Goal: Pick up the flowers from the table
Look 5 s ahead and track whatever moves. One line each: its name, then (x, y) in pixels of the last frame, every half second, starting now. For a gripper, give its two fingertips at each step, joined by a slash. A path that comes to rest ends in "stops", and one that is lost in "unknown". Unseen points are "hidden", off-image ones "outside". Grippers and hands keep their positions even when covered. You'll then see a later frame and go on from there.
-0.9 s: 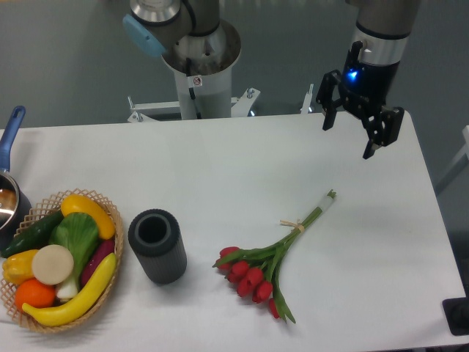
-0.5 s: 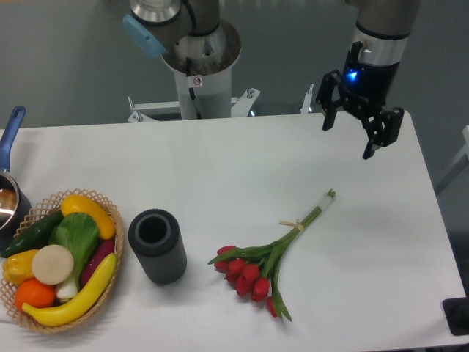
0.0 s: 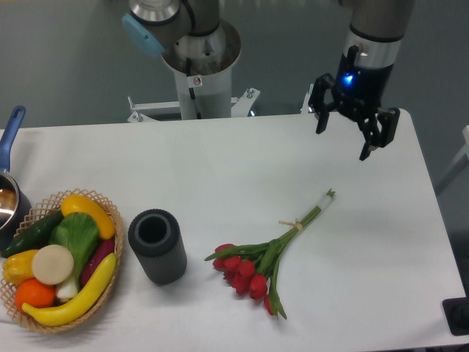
bouquet of red tulips: (265, 259) (265, 259) (265, 259) (265, 259) (265, 259) (265, 259) (265, 259) (265, 259) (267, 258) (277, 257) (274, 247)
gripper: (363, 155)/(323, 131) (347, 171)/(303, 150) (330, 195)/(289, 175) (317, 232)/(280, 210) (311, 249)/(278, 226) (298, 256)/(267, 232) (291, 261)/(262, 236) (286, 255)/(267, 239) (280, 251)/(273, 245) (290, 253)/(284, 248) (296, 240)/(287, 235)

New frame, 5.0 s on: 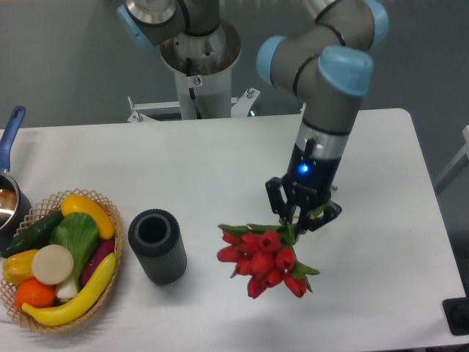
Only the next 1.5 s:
bouquet of red tulips: (274, 247) (248, 221) (233, 202) (226, 202)
gripper: (296, 240)/(287, 235) (265, 223)/(255, 218) (247, 212)/(237, 206) (240, 214)/(230, 208)

